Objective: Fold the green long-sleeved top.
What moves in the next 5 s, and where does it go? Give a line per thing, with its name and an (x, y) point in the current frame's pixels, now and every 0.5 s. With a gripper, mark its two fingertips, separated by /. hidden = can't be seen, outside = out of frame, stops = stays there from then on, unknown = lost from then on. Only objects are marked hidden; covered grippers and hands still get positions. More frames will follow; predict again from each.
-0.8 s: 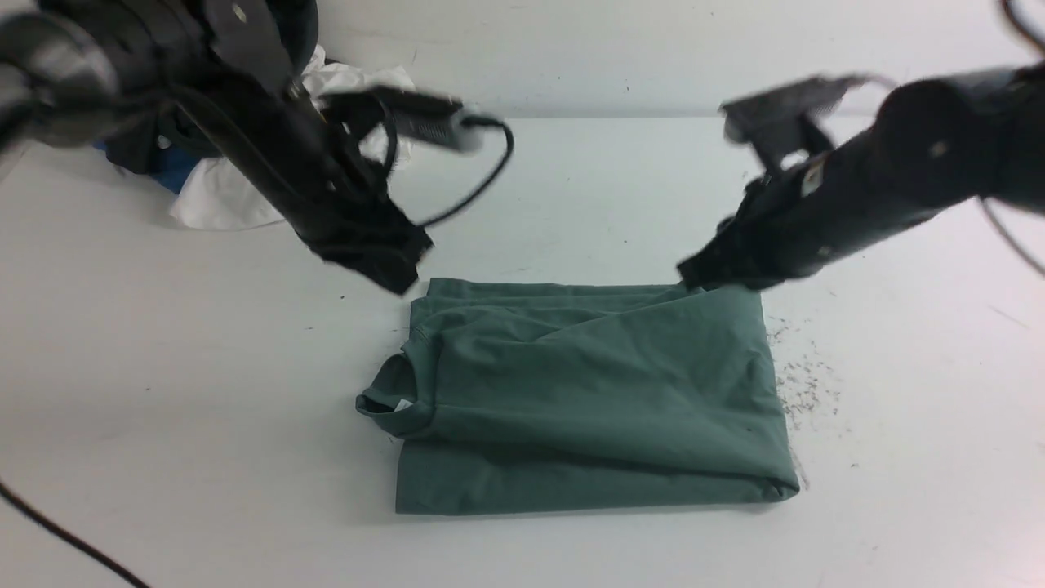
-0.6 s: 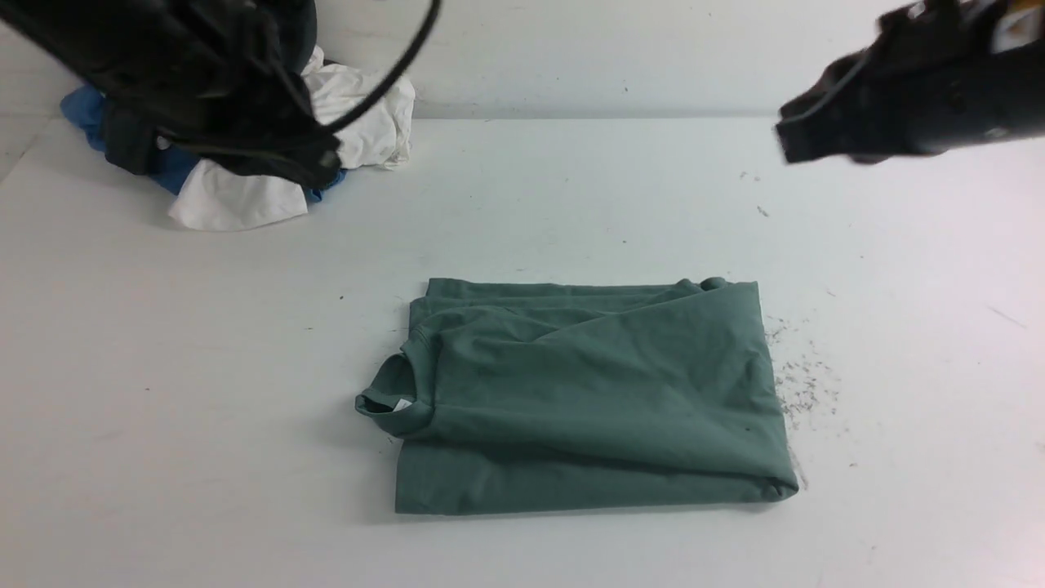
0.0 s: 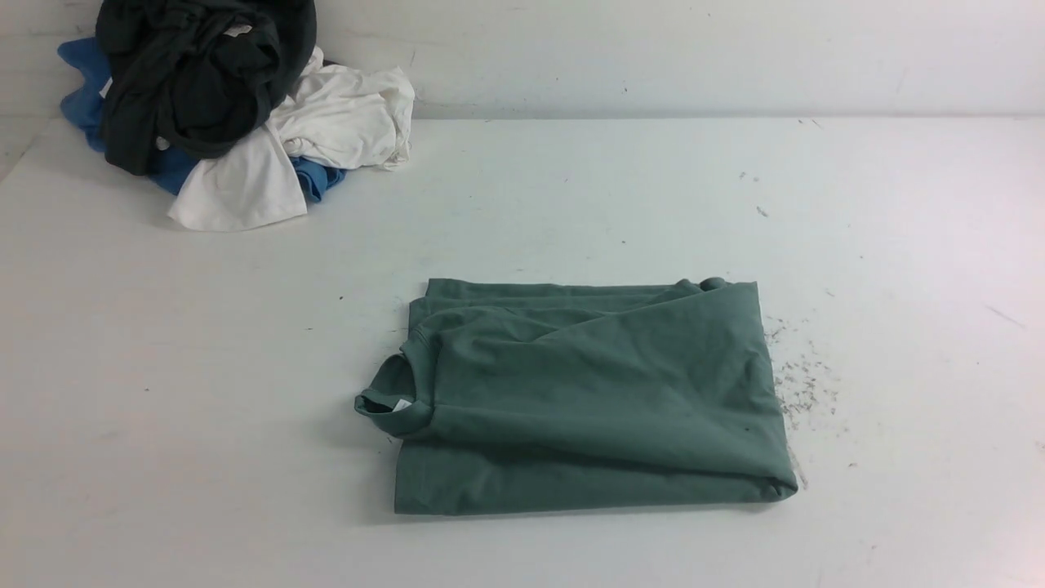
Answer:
robot's left gripper: outside outside outside outside outside outside outside outside outside outside (14, 583)/(15, 583)

